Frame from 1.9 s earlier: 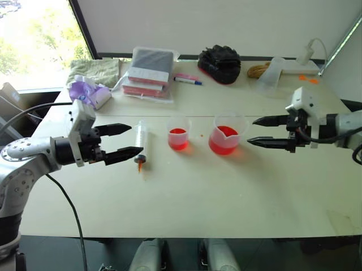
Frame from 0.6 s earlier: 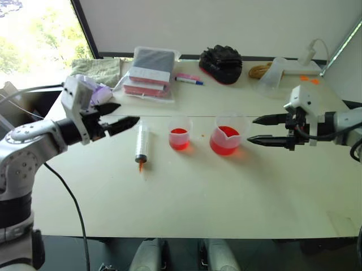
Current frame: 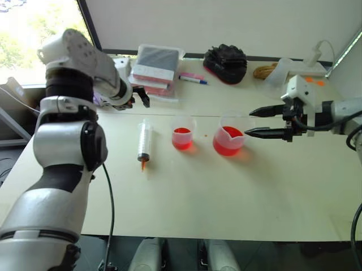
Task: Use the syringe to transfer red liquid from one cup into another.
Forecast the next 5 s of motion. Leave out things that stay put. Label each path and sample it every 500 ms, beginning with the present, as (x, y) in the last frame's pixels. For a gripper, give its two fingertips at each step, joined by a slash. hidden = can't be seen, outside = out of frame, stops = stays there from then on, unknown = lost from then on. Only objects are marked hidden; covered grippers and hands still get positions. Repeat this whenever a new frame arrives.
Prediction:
clear syringe with orange tip: (145, 142) (144, 142) (143, 142) (142, 141) (141, 141) (135, 131) (151, 47) (218, 25) (231, 58) (240, 82) (239, 98)
left gripper: (123, 106)/(149, 107) (122, 133)/(150, 130) (123, 138)/(150, 134) (126, 140)/(150, 137) (128, 141)/(149, 139) (127, 134)/(143, 134) (142, 45)/(161, 49) (209, 16)/(235, 17) (222, 53)/(247, 54) (231, 78)/(255, 81) (231, 92)/(251, 99)
right gripper: (249, 114)/(244, 132) (248, 117)/(244, 135) (242, 115)/(241, 135) (237, 118)/(236, 138) (232, 121)/(231, 142) (233, 120)/(231, 140) (244, 112)/(238, 131) (266, 97)/(254, 115) (275, 95)/(261, 111) (278, 99)/(263, 115) (279, 98)/(263, 113)

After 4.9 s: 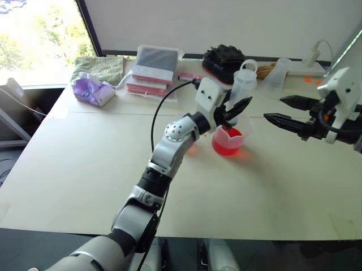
clear syringe with orange tip: (240, 96) (233, 107) (231, 112) (230, 112) (228, 111) (226, 109) (227, 105) (227, 106) (227, 105) (229, 107) (231, 107)
left gripper: (232, 90)/(252, 97) (226, 102)/(244, 108) (223, 107)/(240, 113) (222, 107)/(239, 114) (221, 107)/(237, 113) (220, 103)/(236, 110) (220, 101)/(237, 107) (220, 104)/(236, 110) (220, 105)/(236, 112) (221, 107)/(238, 114) (222, 108)/(239, 115)
right gripper: (279, 99)/(263, 115) (279, 91)/(262, 106) (264, 88)/(246, 99) (248, 89)/(235, 93) (241, 89)/(234, 90) (238, 84)/(233, 85) (239, 78)/(234, 80) (239, 77)/(234, 79) (242, 75)/(236, 76) (246, 78)/(234, 81) (258, 81)/(242, 87)

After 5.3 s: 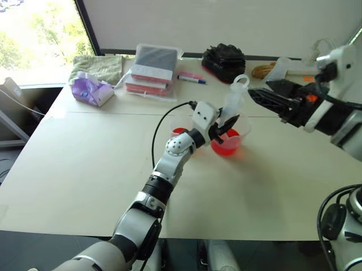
clear syringe with orange tip: (232, 107) (235, 80) (232, 59) (209, 68) (195, 83) (192, 99) (189, 102) stops
left gripper: (223, 108)/(240, 115) (225, 82)/(245, 87) (222, 61)/(246, 65) (198, 71)/(221, 75) (185, 84)/(206, 89) (184, 96)/(202, 103) (180, 100)/(198, 106) (181, 100)/(198, 106) (182, 100)/(199, 105) stops
right gripper: (265, 82)/(248, 90) (265, 78)/(248, 87) (260, 77)/(243, 85) (245, 74)/(231, 84) (233, 70)/(222, 80) (230, 66)/(220, 76) (219, 74)/(210, 83) (209, 67)/(196, 75) (206, 69)/(195, 76) (205, 71)/(195, 77) (203, 73)/(196, 78)

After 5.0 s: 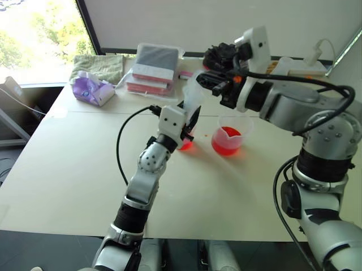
clear syringe with orange tip: (191, 103) (191, 103) (191, 102) (190, 98) (189, 88) (187, 78) (165, 91) (143, 113) (141, 133) (143, 142) (144, 144)
left gripper: (184, 100)/(201, 105) (185, 98)/(202, 103) (185, 96)/(202, 101) (184, 92)/(202, 96) (181, 84)/(200, 87) (178, 76)/(199, 78) (156, 89)/(175, 90) (136, 112)/(151, 112) (135, 131)/(150, 132) (137, 139)/(153, 140) (132, 135)/(155, 135)
right gripper: (203, 73)/(196, 78) (203, 74)/(196, 79) (202, 76)/(196, 80) (208, 76)/(201, 81) (224, 76)/(216, 83) (240, 76)/(230, 85) (242, 81)/(232, 89) (241, 86)/(231, 92) (238, 116)/(231, 128) (236, 139)/(231, 154) (236, 140)/(231, 157)

